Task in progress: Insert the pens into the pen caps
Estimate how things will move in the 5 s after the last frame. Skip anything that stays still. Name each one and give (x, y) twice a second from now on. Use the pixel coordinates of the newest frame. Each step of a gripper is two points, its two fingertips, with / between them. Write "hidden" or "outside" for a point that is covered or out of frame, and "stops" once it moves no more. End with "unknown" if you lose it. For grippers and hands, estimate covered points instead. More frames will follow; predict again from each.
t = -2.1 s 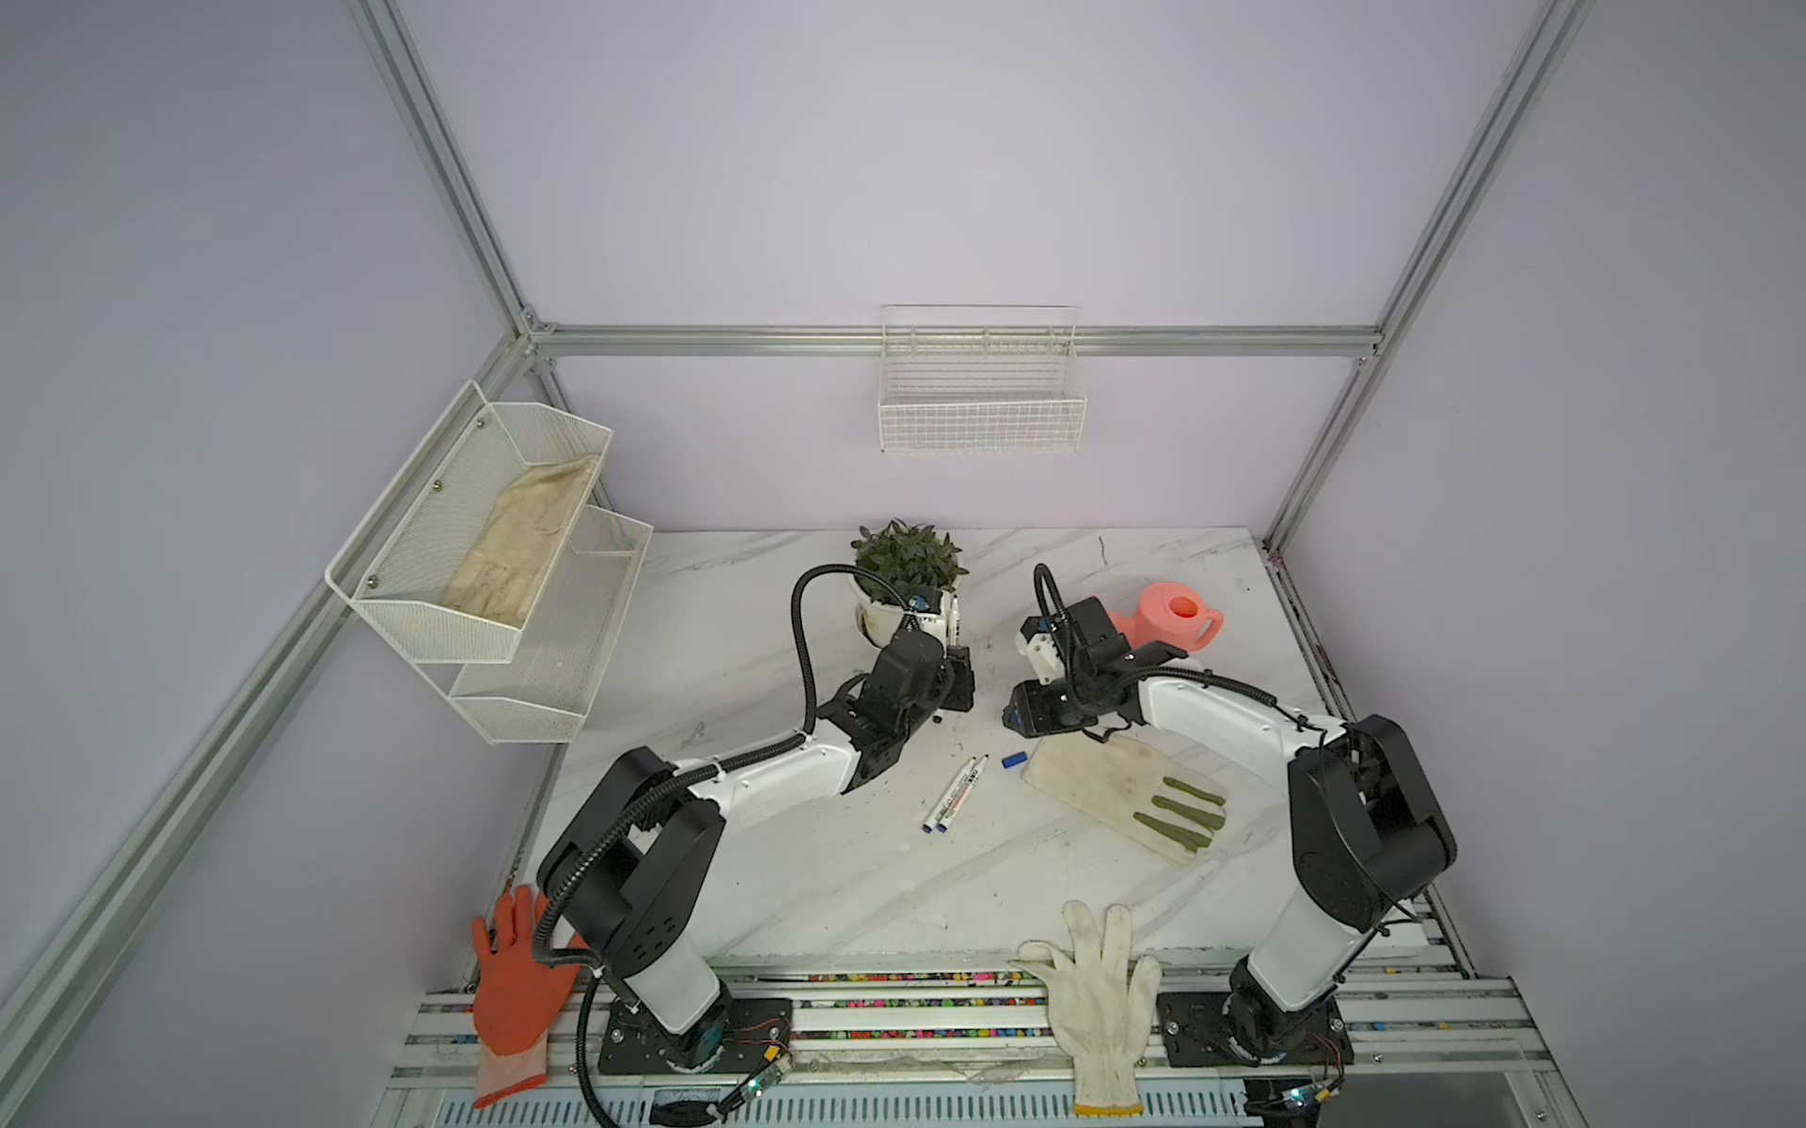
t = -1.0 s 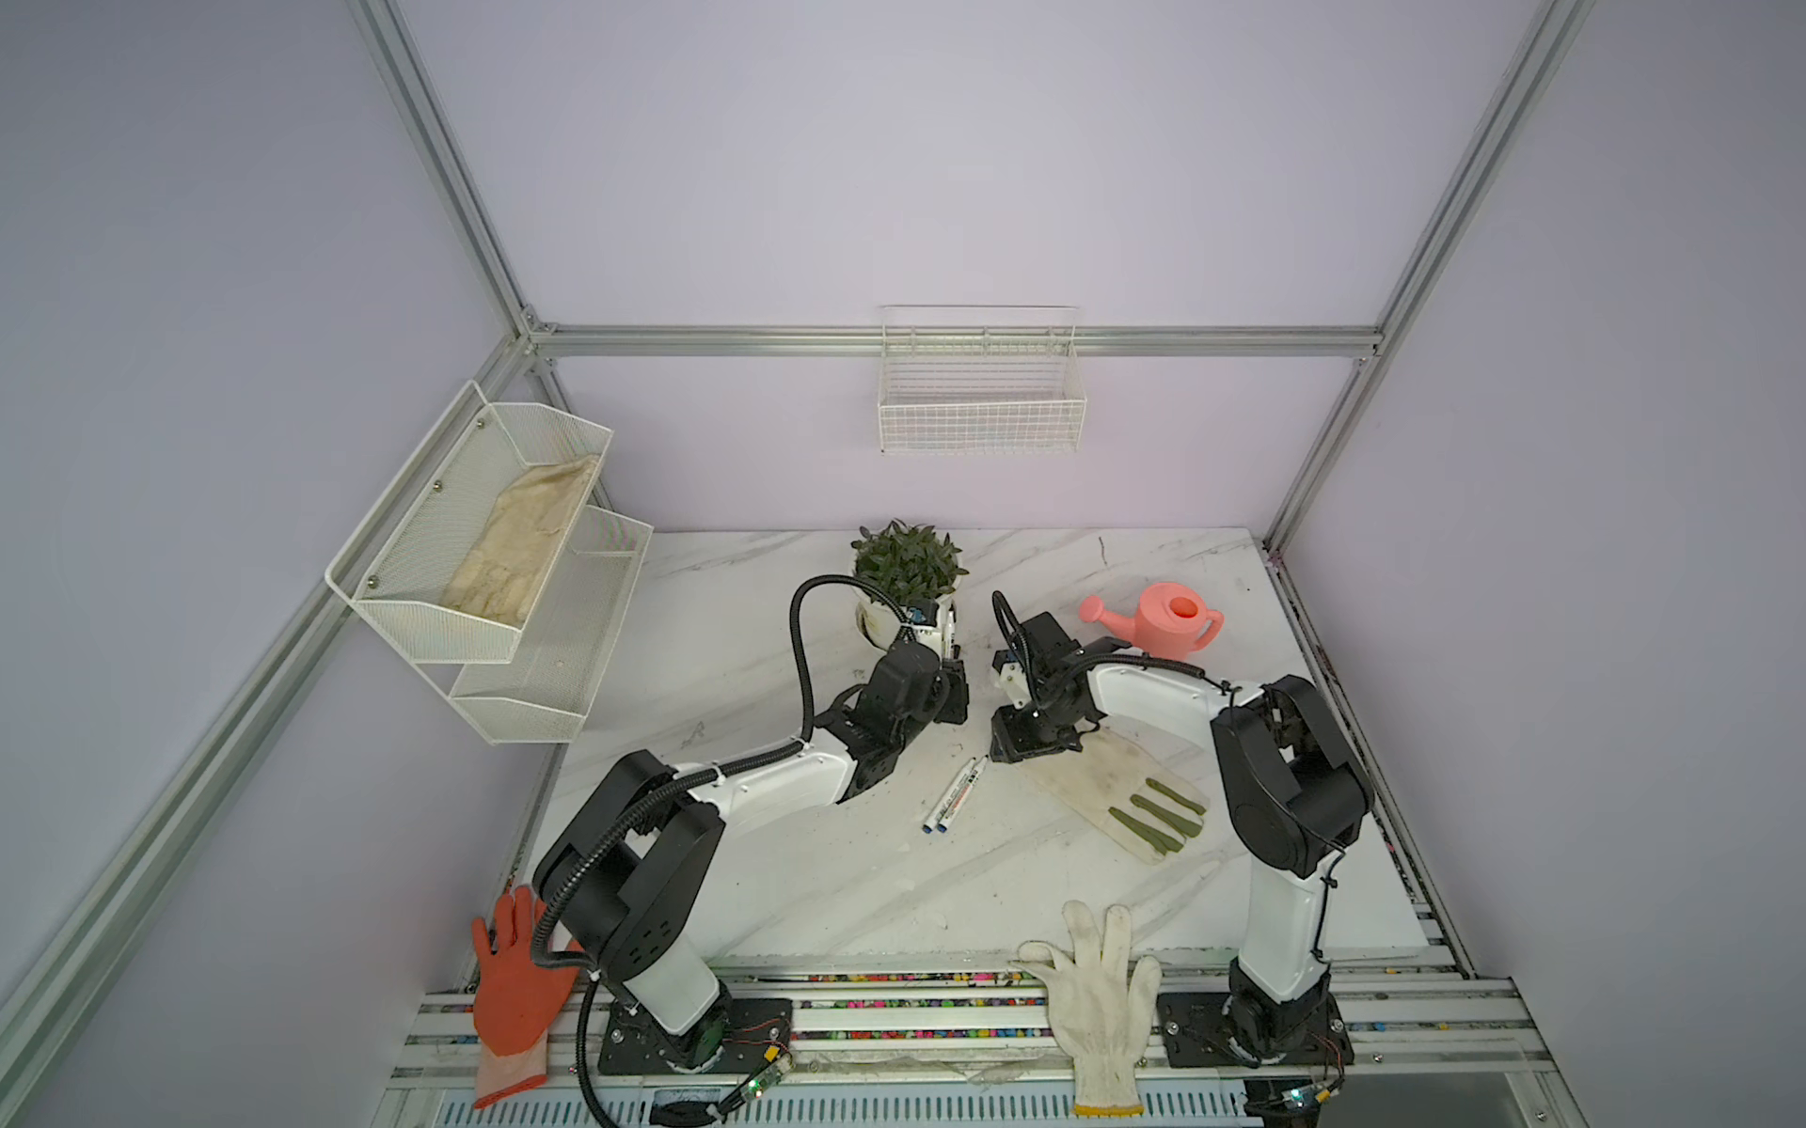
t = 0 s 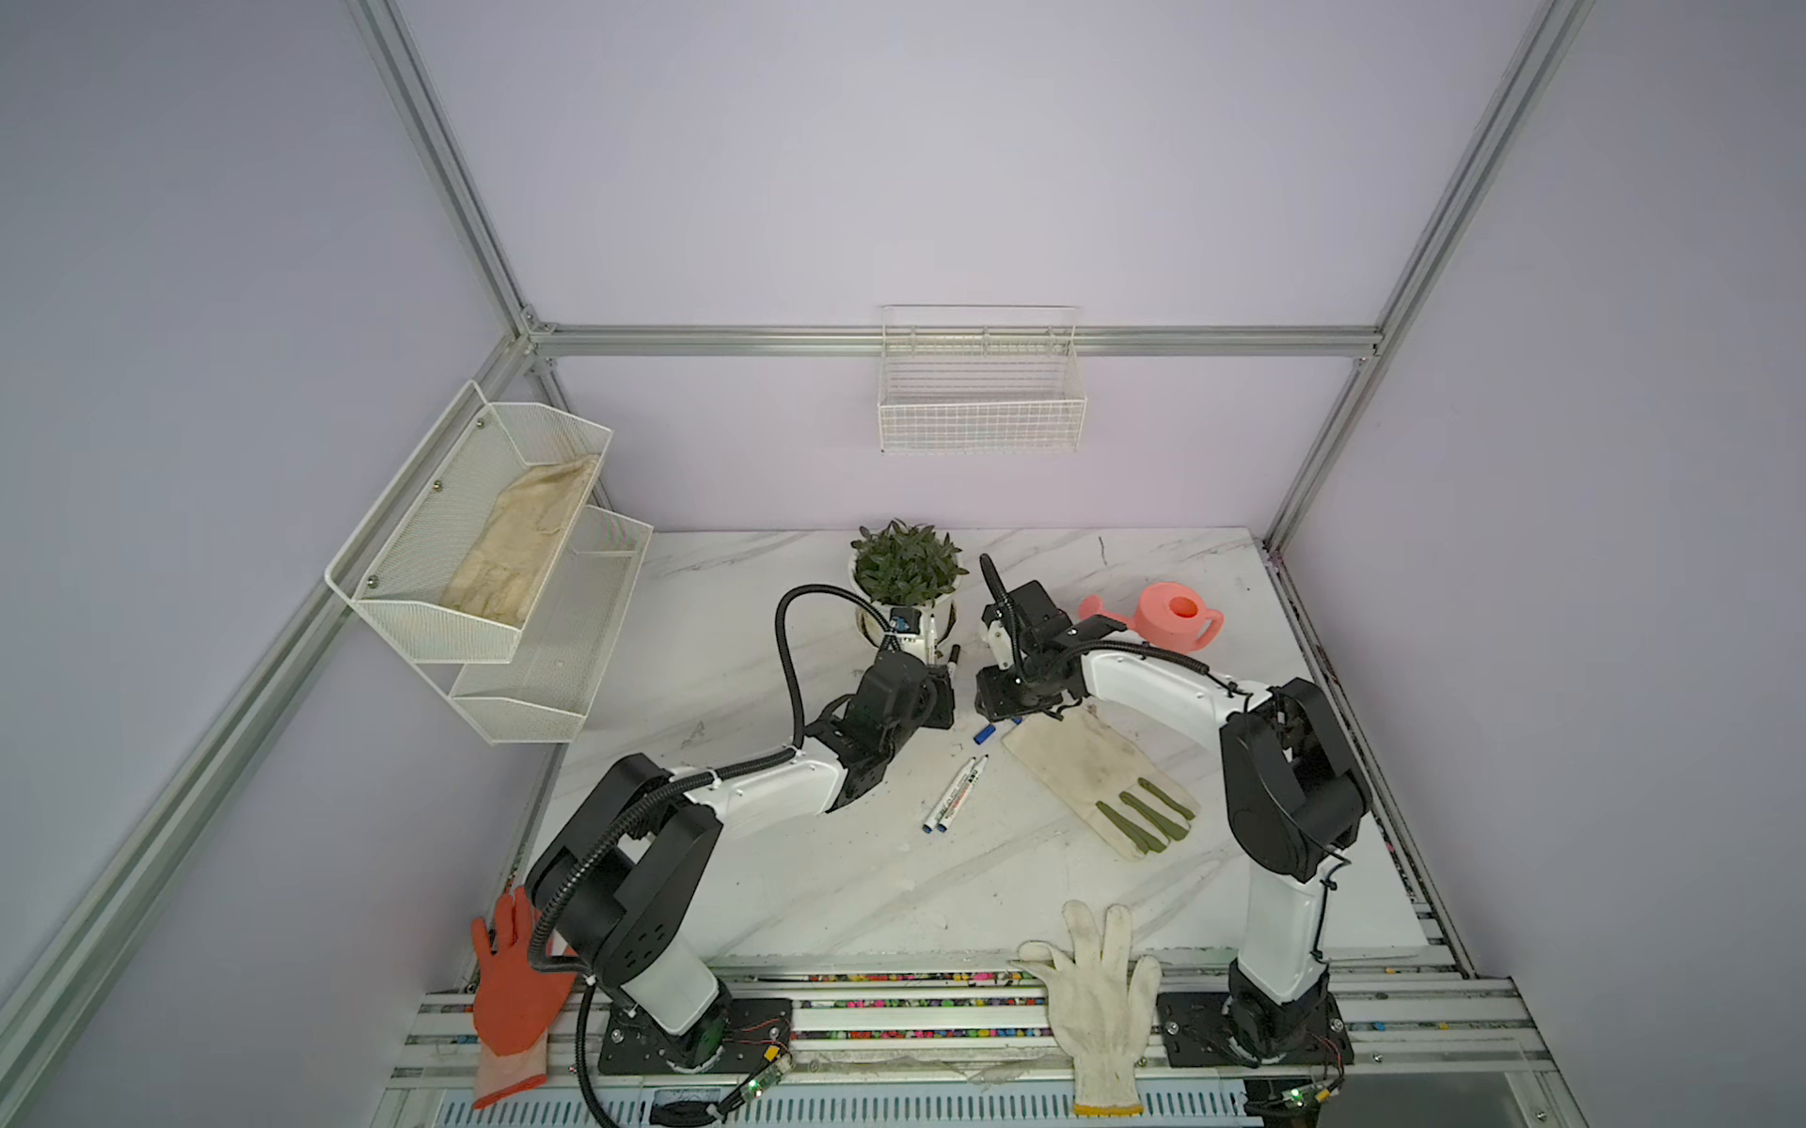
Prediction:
white marker pen: (928, 654) (930, 654) (932, 654) (934, 654) (951, 663) (987, 675) (996, 666) (996, 666) (997, 664) (1004, 654) (1016, 631)
blue pen cap: (982, 736) hidden hidden hidden hidden (1031, 575) (1001, 608) (1001, 610) (1005, 609) (1011, 604) (1027, 585)
robot's left gripper: (939, 670)/(945, 671) (936, 667)/(942, 668) (937, 668)/(943, 669) (941, 670)/(947, 671) (955, 680)/(961, 681) (998, 699)/(1003, 702) (1005, 686)/(1010, 689) (1005, 684)/(1011, 686) (1007, 680)/(1012, 683) (1012, 668)/(1017, 671) (1027, 641)/(1032, 644)
robot's right gripper: (976, 706)/(1002, 701) (960, 722)/(985, 713) (979, 740)/(1005, 730) (981, 738)/(998, 732) (988, 715)/(995, 713) (1019, 581)/(1025, 581) (1000, 615)/(1005, 615) (1001, 616)/(1005, 616) (1004, 615)/(1008, 614) (1005, 617)/(1009, 616) (1019, 597)/(1024, 596)

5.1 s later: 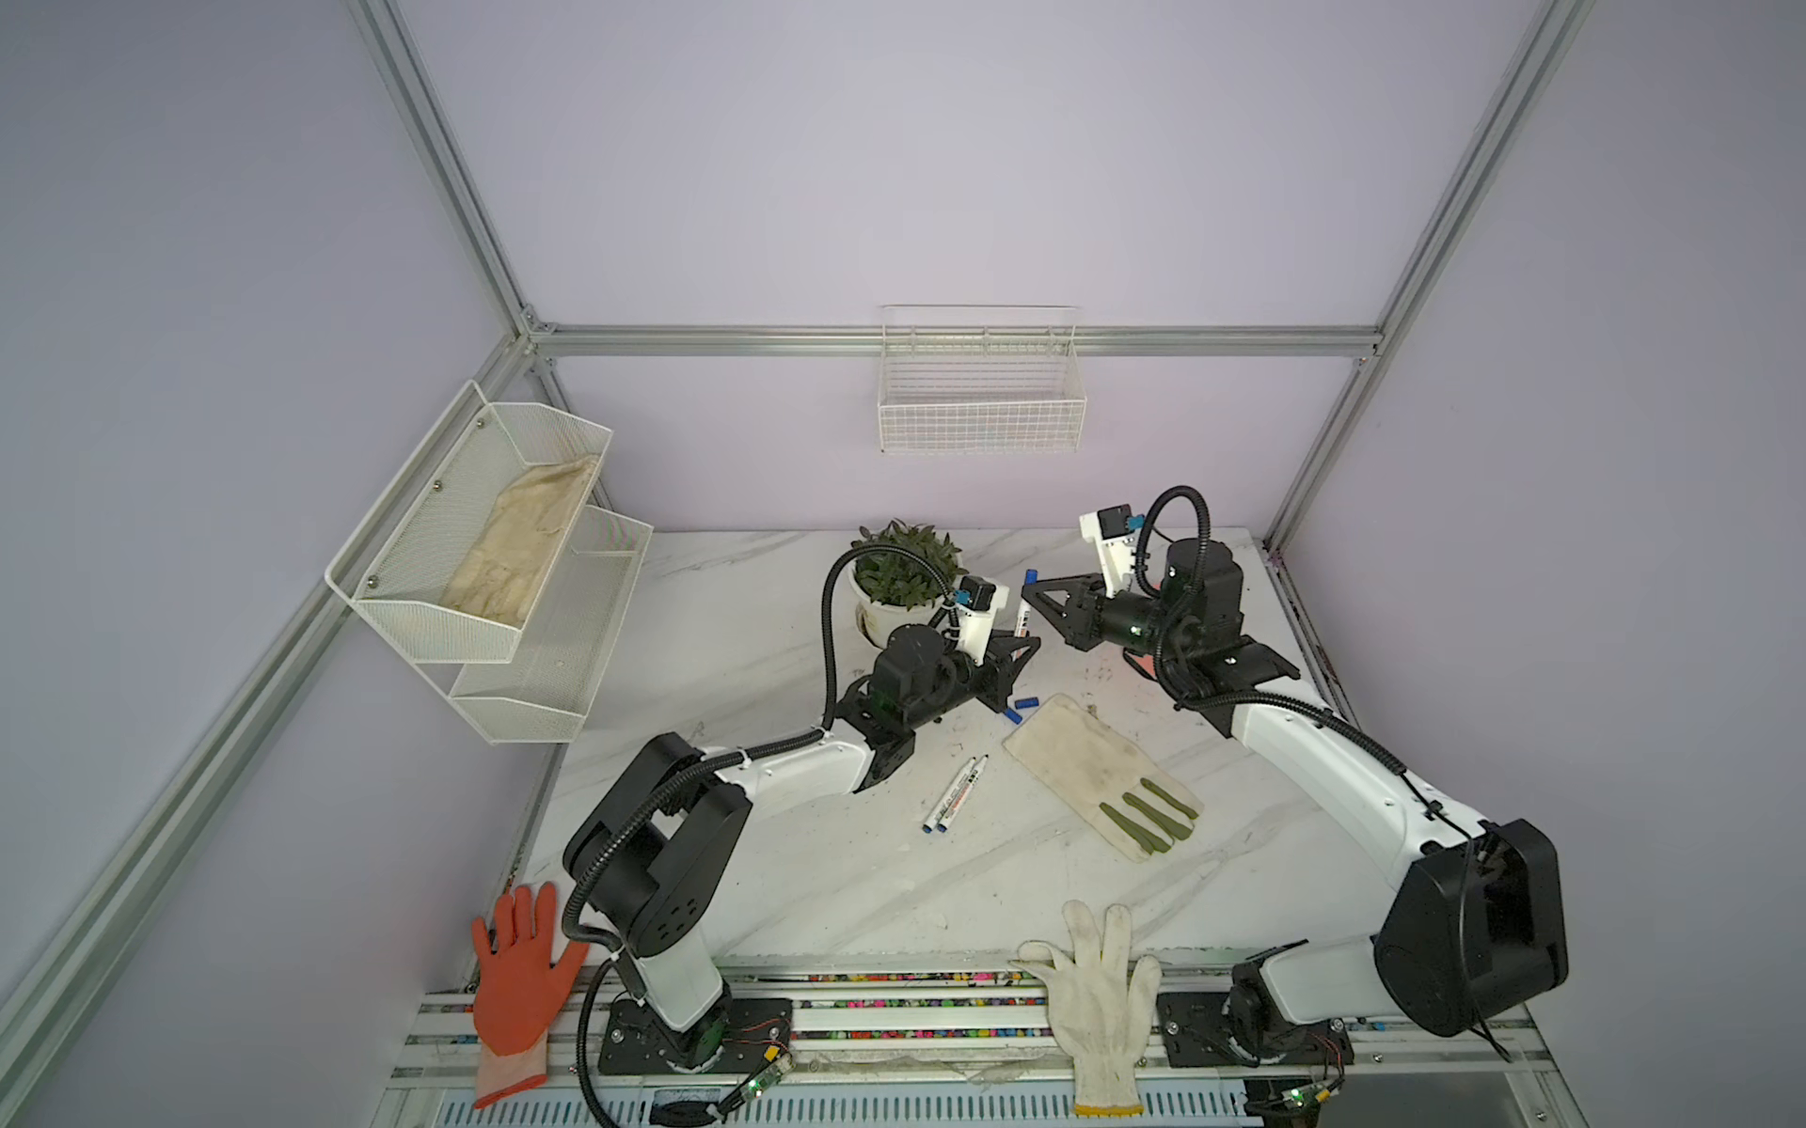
robot's left gripper: (1030, 635)/(1035, 638) (1037, 619)/(1042, 622) (1041, 596)/(1047, 601) (1041, 594)/(1047, 598) (1046, 585)/(1052, 590) (1045, 598)/(1050, 602) (1044, 600)/(1049, 604) (1038, 614)/(1043, 617) (1011, 629)/(1016, 632) stops
robot's right gripper: (1023, 593)/(1027, 591) (1028, 580)/(1032, 578) (1027, 559)/(1032, 557) (1030, 559)/(1036, 555) (1028, 581)/(1047, 569) (1035, 556)/(1055, 543) (1026, 544)/(1034, 540) (1018, 561)/(1024, 558) (1010, 577)/(1015, 575) stops

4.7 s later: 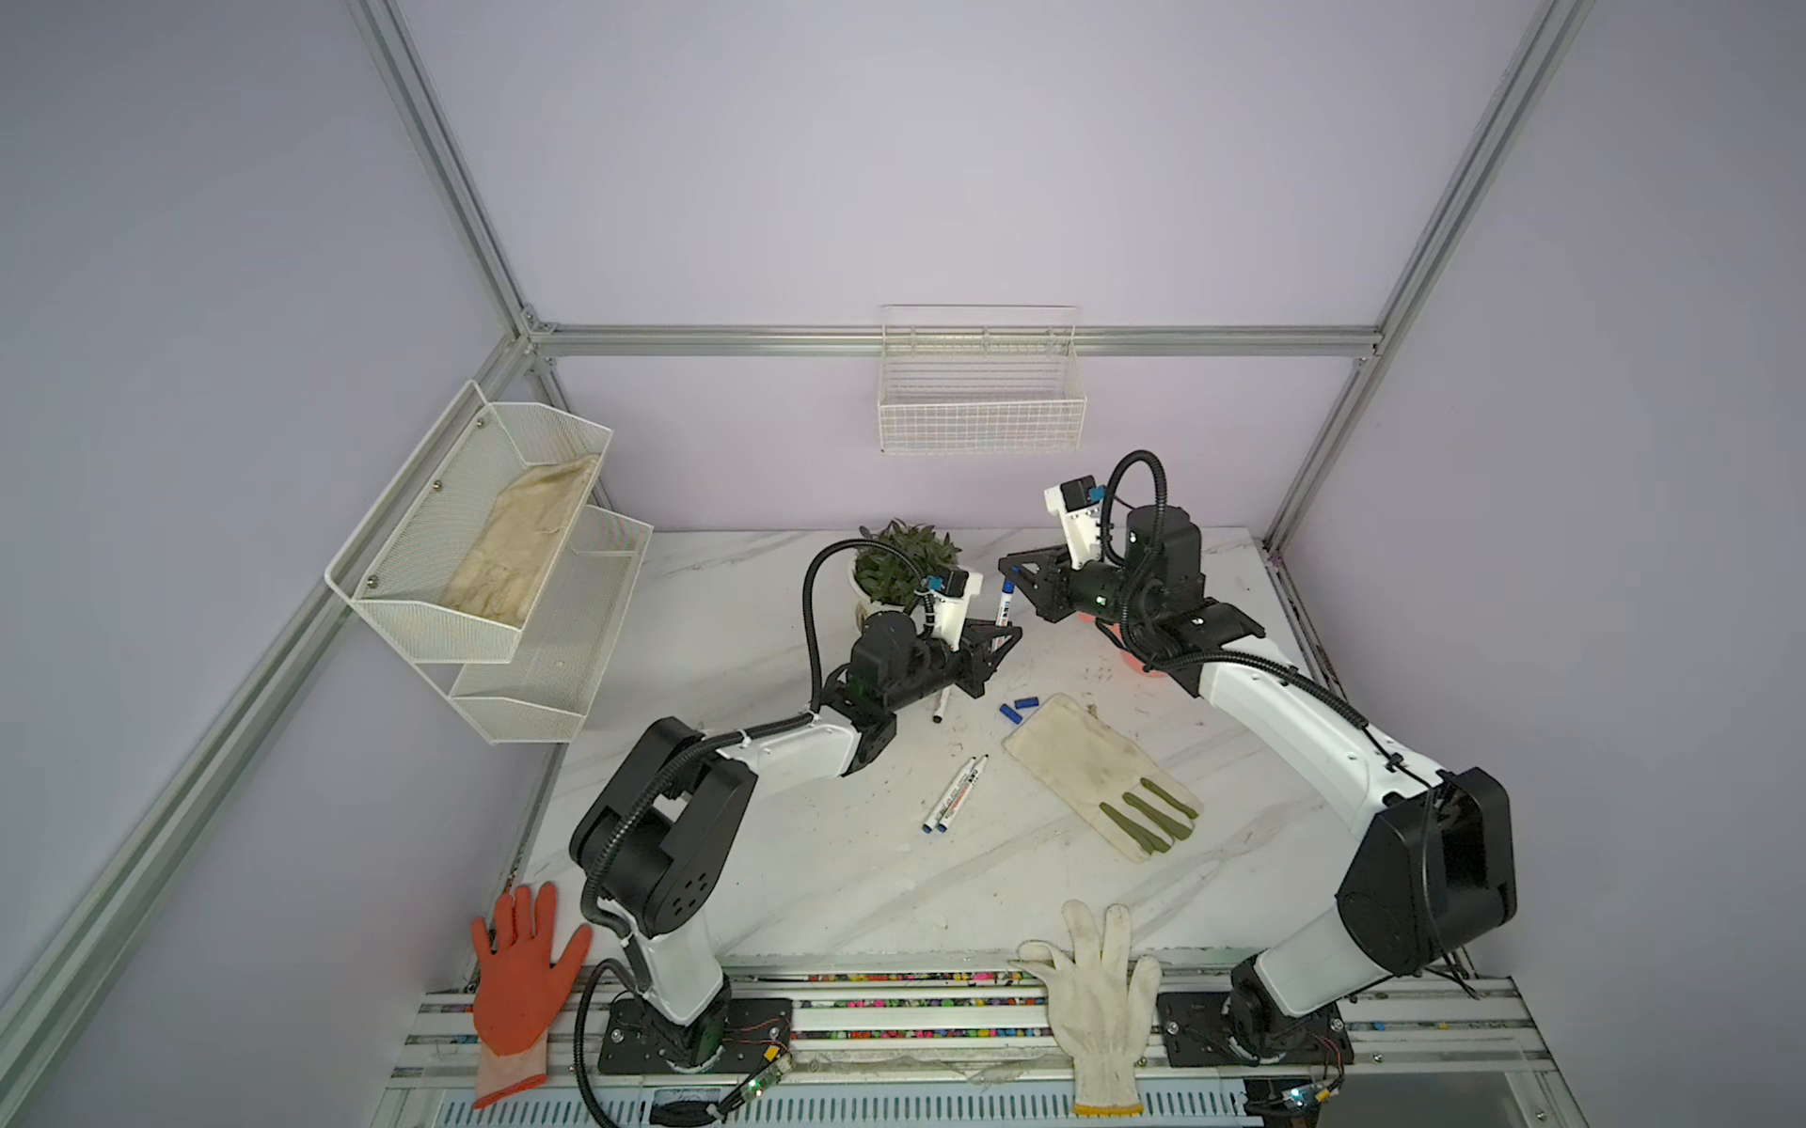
white marker pen: (1002, 615) (990, 618) (982, 612) (985, 614) (989, 620) (995, 648) (995, 650) (988, 630) (986, 645) (985, 672) (979, 670)
blue pen cap: (1007, 584) (999, 592) (988, 587) (993, 588) (997, 595) (1004, 623) (1001, 624) (990, 601) (988, 616) (992, 647) hidden
robot's left gripper: (1010, 620)/(1014, 623) (993, 623)/(998, 627) (984, 614)/(989, 617) (997, 616)/(1002, 619) (992, 614)/(997, 617) (1002, 645)/(1007, 649) (1006, 666)/(1012, 669) (998, 638)/(1004, 640) (997, 642)/(1003, 645) (983, 701)/(989, 704) (979, 695)/(984, 697)
robot's right gripper: (1000, 577)/(1005, 574) (993, 587)/(999, 585) (982, 585)/(988, 582) (997, 581)/(1003, 579) (998, 582)/(1004, 580) (1004, 599)/(1009, 597) (1005, 616)/(1010, 614) (1005, 638)/(1015, 635) (1019, 612)/(1034, 608) (1021, 622)/(1036, 621) (1023, 630)/(1038, 629)

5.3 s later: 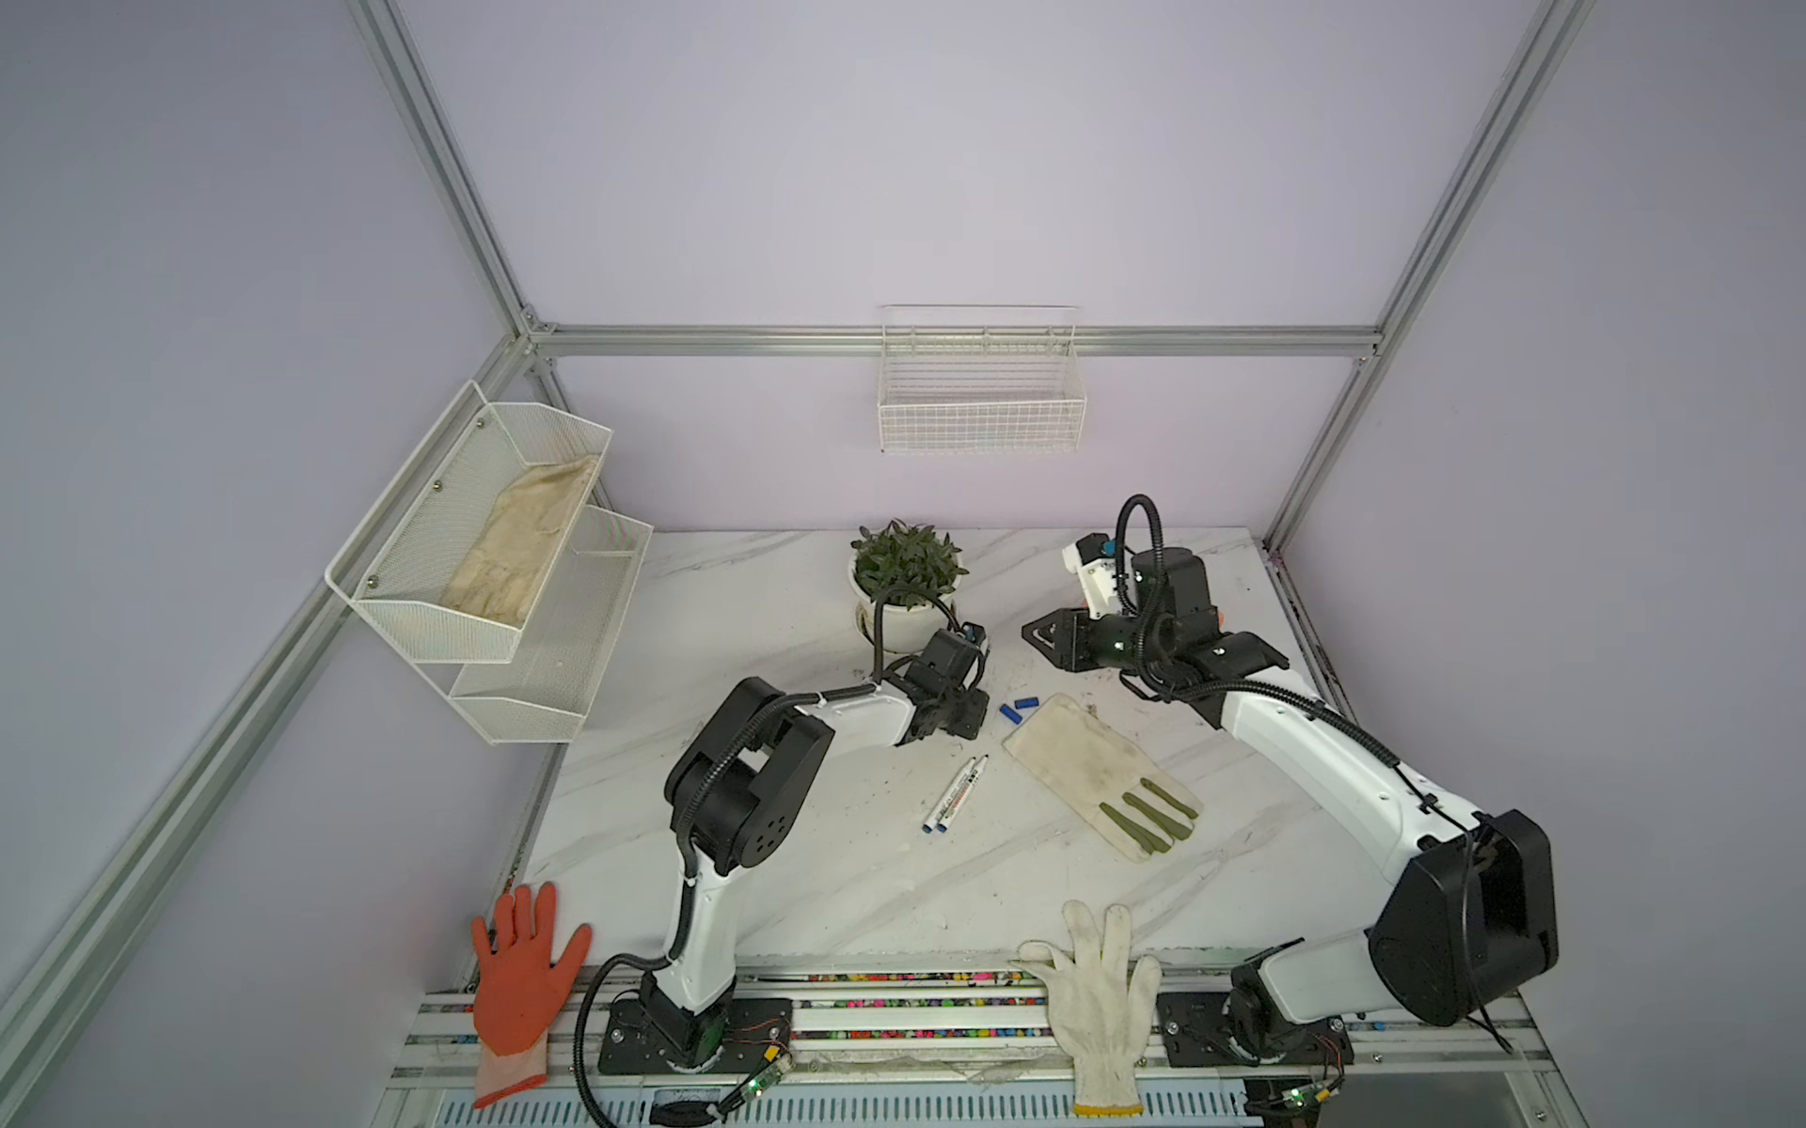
robot's left gripper: (966, 705)/(973, 708) (964, 699)/(975, 702) (968, 699)/(973, 700) (986, 654)/(990, 655) (992, 640)/(996, 641) (999, 650)/(1003, 651) (999, 643)/(1003, 644) (1005, 636)/(1009, 637) (1002, 639)/(1021, 647) (1015, 647)/(1020, 649) (967, 666)/(973, 667)
robot's right gripper: (1025, 629)/(1039, 628) (1028, 628)/(1042, 626) (1019, 650)/(1034, 651) (1007, 648)/(1023, 651) (1001, 639)/(1018, 641) (996, 618)/(1011, 621) (996, 617)/(1011, 620) (995, 614)/(1000, 616) (1001, 615)/(1006, 617) (1002, 615)/(1007, 616) (1000, 619)/(1018, 626)

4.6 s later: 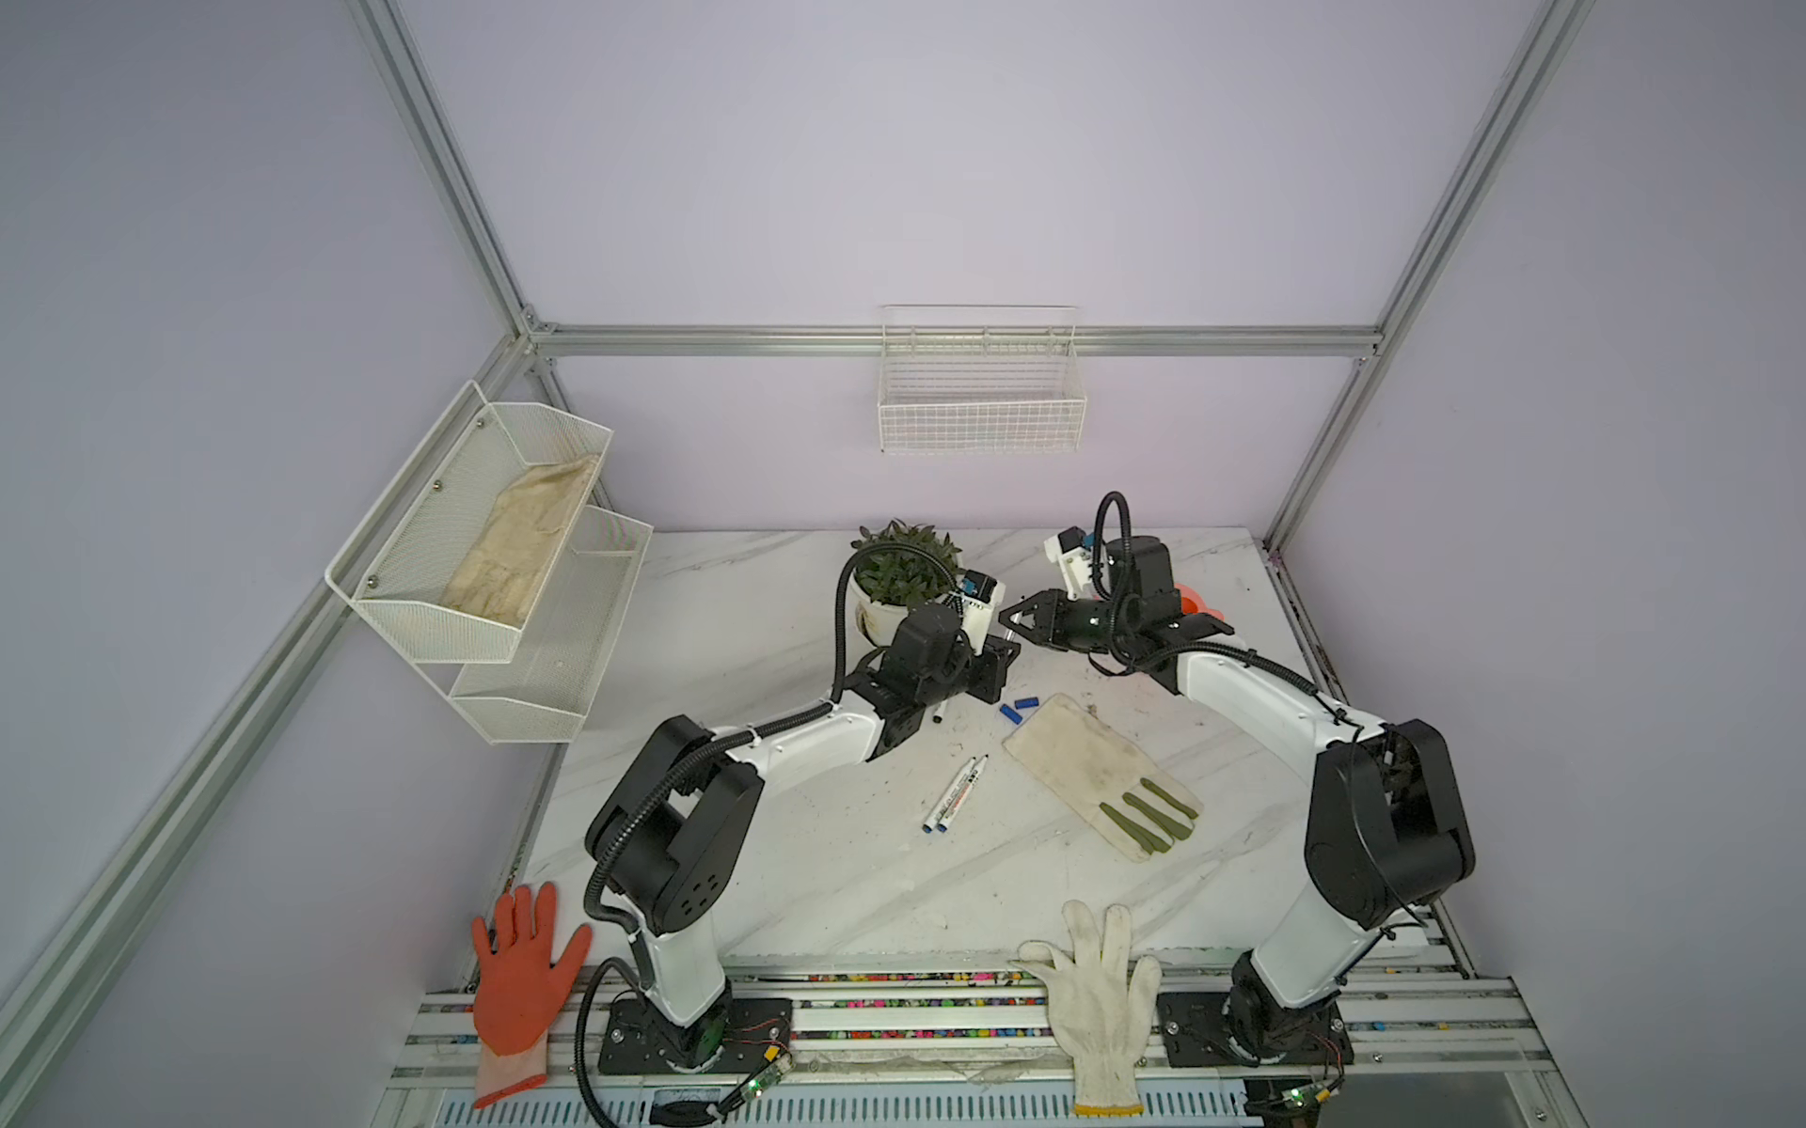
white marker pen: (1005, 637) (951, 643) (933, 646) (914, 649) (915, 649) (926, 649) (958, 651) (981, 656) (987, 655) (988, 651) (996, 637)
blue pen cap: hidden (988, 660) hidden hidden hidden hidden hidden (996, 586) stops
robot's left gripper: (1014, 647)/(1019, 649) (952, 671)/(958, 671) (929, 666)/(935, 666) (918, 666)/(924, 666) (918, 665)/(924, 666) (924, 668)/(931, 668) (958, 673)/(964, 674) (986, 680)/(992, 682) (991, 674)/(996, 677) (989, 670)/(995, 672) (1001, 650)/(1006, 652)
robot's right gripper: (1002, 615)/(1007, 617) (1000, 625)/(1019, 632) (975, 637)/(996, 641) (971, 654)/(994, 654) (981, 658)/(993, 658) (992, 664)/(999, 663) (1007, 616)/(1014, 616) (989, 600)/(993, 600) stops

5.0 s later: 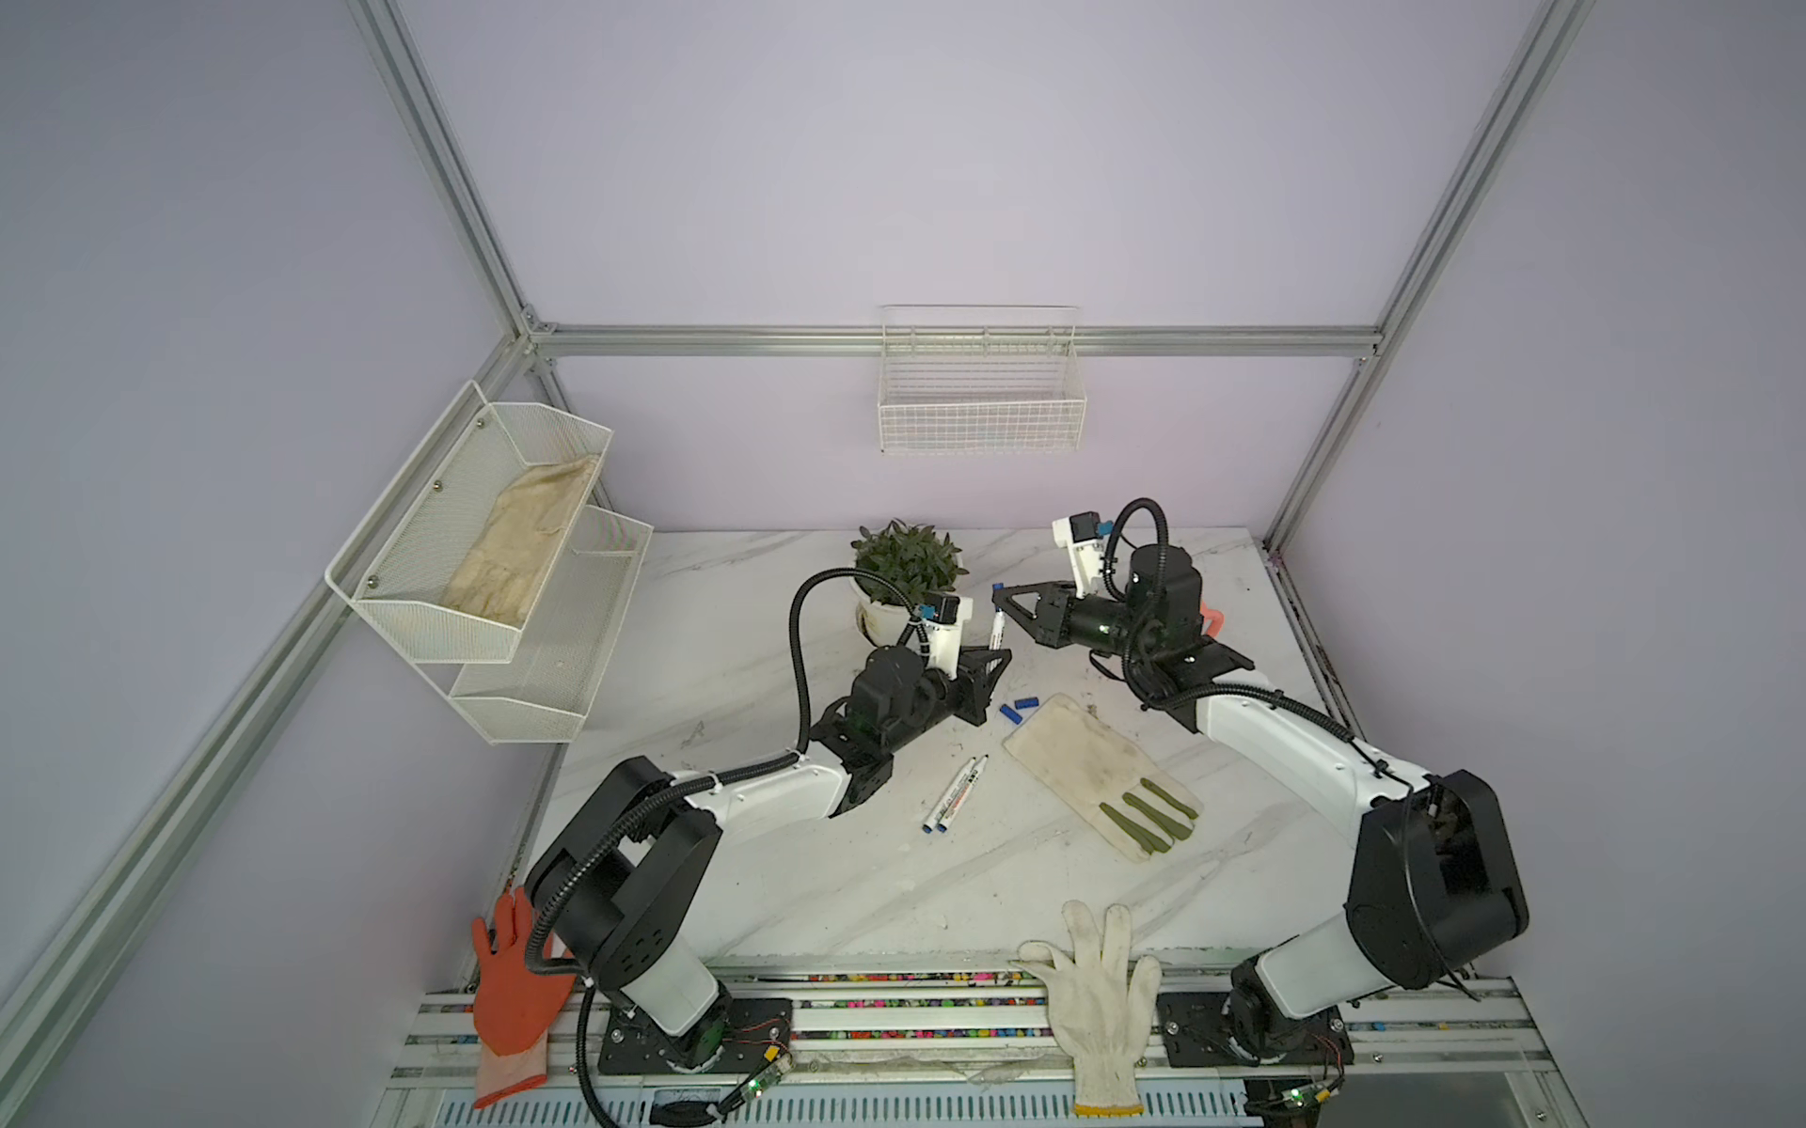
white marker pen: (996, 637) (1006, 625) (1016, 613) (1018, 601) (1010, 602) (1006, 622) (1006, 632) (999, 664) (990, 705) hidden hidden
blue pen cap: (999, 595) (1010, 584) (1021, 573) (1025, 563) (1019, 571) (1017, 593) (1019, 601) (1019, 606) hidden hidden hidden
robot's left gripper: (1001, 650)/(1007, 652) (1023, 622)/(1028, 625) (1027, 616)/(1032, 620) (1031, 597)/(1036, 602) (1020, 595)/(1026, 600) (1018, 623)/(1024, 627) (1017, 622)/(1023, 627) (1000, 658)/(1006, 662) (981, 688)/(987, 691) (969, 671)/(975, 673) (976, 656)/(981, 656)
robot's right gripper: (994, 596)/(998, 595) (1012, 578)/(1016, 576) (1018, 577)/(1021, 574) (1022, 580)/(1031, 572) (1021, 590)/(1038, 578) (1009, 563)/(1026, 550) (1001, 573)/(1006, 569) (984, 626)/(990, 623) (971, 662)/(978, 660) (957, 645)/(964, 643) (964, 629)/(971, 627)

